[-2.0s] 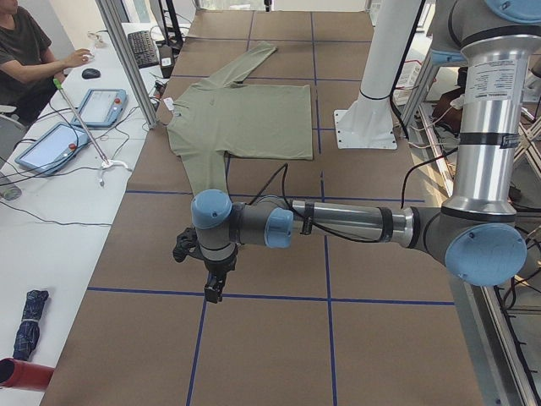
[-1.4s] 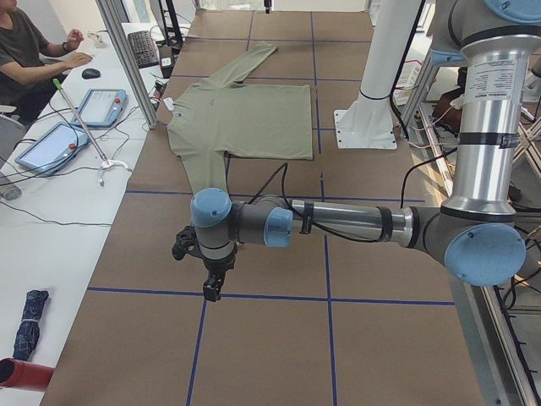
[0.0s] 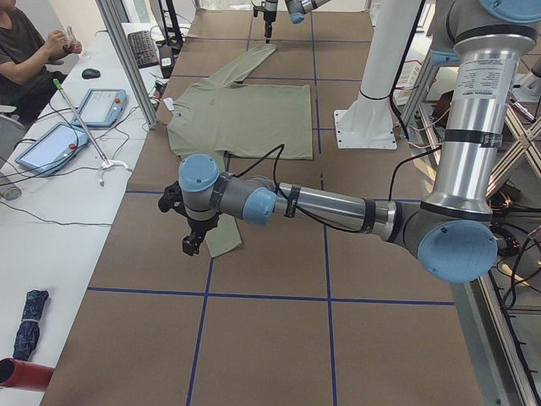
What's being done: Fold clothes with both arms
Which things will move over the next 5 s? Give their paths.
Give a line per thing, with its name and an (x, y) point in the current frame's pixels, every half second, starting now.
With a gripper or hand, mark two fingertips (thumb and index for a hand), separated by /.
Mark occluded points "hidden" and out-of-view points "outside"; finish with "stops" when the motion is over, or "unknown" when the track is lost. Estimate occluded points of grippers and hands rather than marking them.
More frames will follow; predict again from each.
hand on the left: (63, 35)/(67, 37) (66, 35)/(71, 36) (69, 36)/(74, 34) (72, 36)/(78, 33) (74, 37)/(80, 33) (77, 40)/(83, 36) (83, 45)/(89, 43) (88, 50)/(94, 50) (85, 49)/(91, 50) (79, 46)/(84, 49) (74, 44)/(79, 48)
hand on the right: (74, 45)/(72, 42) (75, 45)/(75, 43) (76, 45)/(77, 43) (78, 46)/(80, 44) (78, 46)/(81, 44) (79, 46)/(82, 44) (81, 45)/(84, 45) (82, 44)/(86, 46) (81, 45)/(85, 47) (79, 47)/(82, 50) (77, 48)/(80, 51)
robot's right gripper: (268, 45)/(267, 39) (271, 50)/(269, 43) (271, 50)/(270, 45) (270, 49)/(269, 48) (262, 45)/(262, 45) (239, 43)/(239, 43) (223, 50)/(223, 50) (236, 83)/(236, 83) (257, 115)/(257, 114) (254, 123)/(253, 123) (249, 131)/(249, 129)

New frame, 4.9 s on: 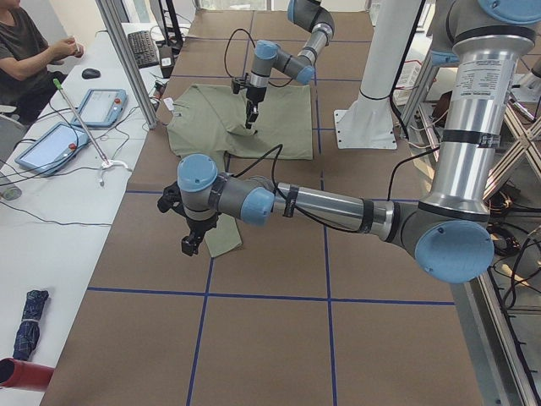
hand on the left: (74, 44)/(79, 47) (74, 46)/(80, 50) (74, 47)/(79, 52) (73, 49)/(78, 53) (72, 51)/(77, 55) (72, 53)/(76, 57) (71, 53)/(75, 56) (69, 55)/(75, 58) (68, 60)/(73, 63) (63, 71)/(68, 73) (62, 74)/(67, 76)
hand on the right: (78, 49)/(80, 52) (74, 46)/(77, 47) (74, 46)/(78, 46) (75, 46)/(79, 46) (75, 49)/(78, 51) (74, 52)/(78, 55) (73, 54)/(77, 57) (72, 56)/(76, 58) (70, 58)/(75, 61) (66, 68)/(70, 71) (65, 69)/(69, 73)
robot's left gripper: (195, 251)/(213, 227) (195, 249)/(212, 226) (205, 235)/(217, 214) (223, 232)/(228, 211) (223, 248)/(225, 227) (220, 257)/(222, 236) (220, 258)/(222, 238) stops
robot's right gripper: (249, 129)/(248, 128) (253, 135)/(250, 127) (253, 123)/(252, 113) (256, 83)/(258, 74) (258, 62)/(257, 51) (260, 47)/(258, 37) stops

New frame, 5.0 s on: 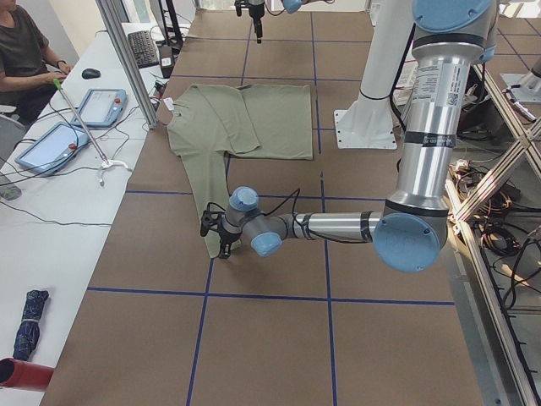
olive green long-sleeve shirt: (232, 136) (232, 136) (232, 135) (233, 132) (234, 129) (237, 122) (239, 118) stops
hand on the left: (62, 74)/(67, 76) (62, 76)/(67, 78) (61, 80)/(66, 82) (60, 85)/(65, 87) (59, 89)/(64, 91) (59, 89)/(64, 92) (59, 89)/(64, 92) (58, 88)/(63, 90) (59, 61)/(63, 65) (59, 36)/(62, 41) (58, 58)/(62, 61)
hand on the right: (65, 69)/(68, 74) (66, 71)/(68, 74) (81, 59)/(85, 60) (106, 38)/(112, 37) (129, 20)/(137, 16) (126, 21)/(133, 19) (106, 39)/(112, 39) (59, 81)/(63, 84) stops
robot's left gripper: (221, 258)/(223, 242) (221, 253)/(222, 245) (223, 241)/(224, 241) (221, 211)/(221, 210) (205, 157)/(205, 156) (210, 88)/(210, 87) (244, 62)/(244, 62) (250, 70)/(249, 69) (268, 70)/(267, 66) (272, 77)/(267, 62) (261, 90)/(257, 73)
robot's right gripper: (260, 45)/(257, 35) (260, 44)/(257, 34) (259, 42)/(256, 33) (262, 36)/(259, 27) (267, 31)/(265, 23) stops

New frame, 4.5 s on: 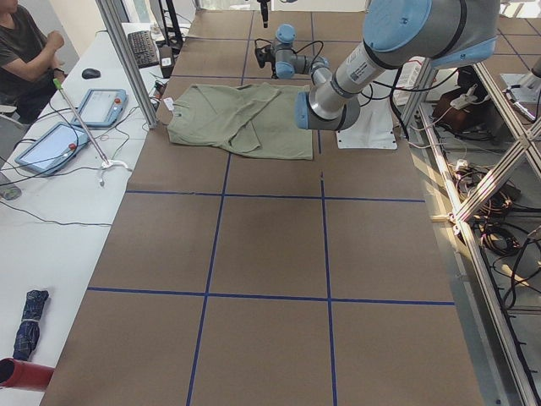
hand on the left: (59, 36)/(62, 40) (58, 57)/(62, 61) (58, 78)/(62, 81) (57, 90)/(63, 92) stops
robot's left gripper: (273, 77)/(268, 62) (262, 89)/(257, 72) (263, 113)/(261, 95) (273, 133)/(273, 115) (275, 133)/(275, 115) (275, 132)/(276, 114) (275, 133)/(276, 115) (275, 133)/(275, 115) (275, 136)/(275, 118) (296, 144)/(293, 128) (306, 160)/(302, 146)
robot's right gripper: (266, 29)/(265, 22) (266, 29)/(266, 21) (271, 45)/(271, 39) (288, 69)/(288, 62) (302, 85)/(303, 77) (305, 90)/(305, 82) (306, 91)/(306, 85) (307, 91)/(306, 87) stops

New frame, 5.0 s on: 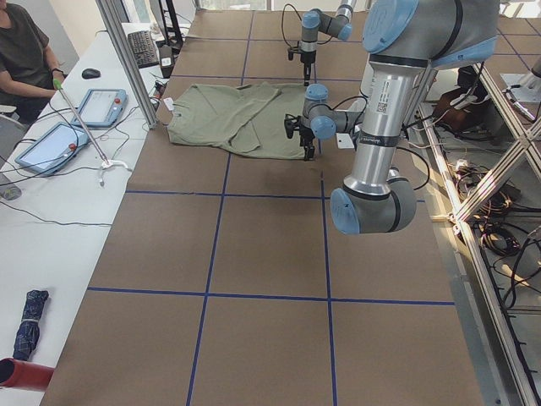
olive green long-sleeve shirt: (241, 120) (241, 120) (241, 120) (242, 120) (248, 117) (254, 115) (264, 117) (267, 119) (256, 119) (251, 120) (247, 121)
robot's left gripper: (306, 161)/(302, 147) (307, 162)/(304, 151) (308, 163)/(305, 154) (308, 160)/(307, 157) (309, 146)/(309, 145) (324, 132)/(324, 131) (346, 125)/(346, 124) (316, 122)/(316, 121) (278, 126)/(278, 125) (248, 140)/(248, 139) (228, 142)/(227, 141)
robot's right gripper: (307, 87)/(307, 87) (306, 86)/(306, 86) (306, 85)/(306, 85) (306, 85)/(306, 85) (306, 79)/(306, 79) (319, 65)/(319, 65) (326, 58)/(326, 58) (300, 58)/(300, 58) (266, 56)/(266, 56) (241, 69)/(241, 68) (234, 75)/(234, 75)

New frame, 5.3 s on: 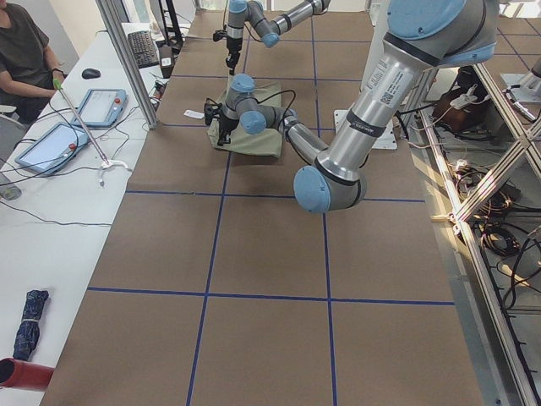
olive green long-sleeve shirt: (246, 120) (245, 120) (245, 120) (245, 120) (245, 121) (245, 122) (245, 123) (245, 123) (245, 123) (250, 120) (266, 111)
robot's left gripper: (220, 145)/(220, 145) (217, 146)/(217, 145) (217, 146)/(216, 145) (217, 143)/(217, 142) (218, 145)/(217, 140) (219, 149)/(218, 133) (221, 146)/(219, 130) stops
robot's right gripper: (232, 76)/(233, 75) (229, 75)/(229, 75) (228, 74)/(228, 74) (228, 75)/(229, 75) (229, 79)/(232, 77) (232, 78)/(238, 73) (260, 81)/(265, 76) (272, 87)/(275, 81) (275, 89)/(277, 85) (279, 88)/(279, 88) (305, 82)/(305, 82)

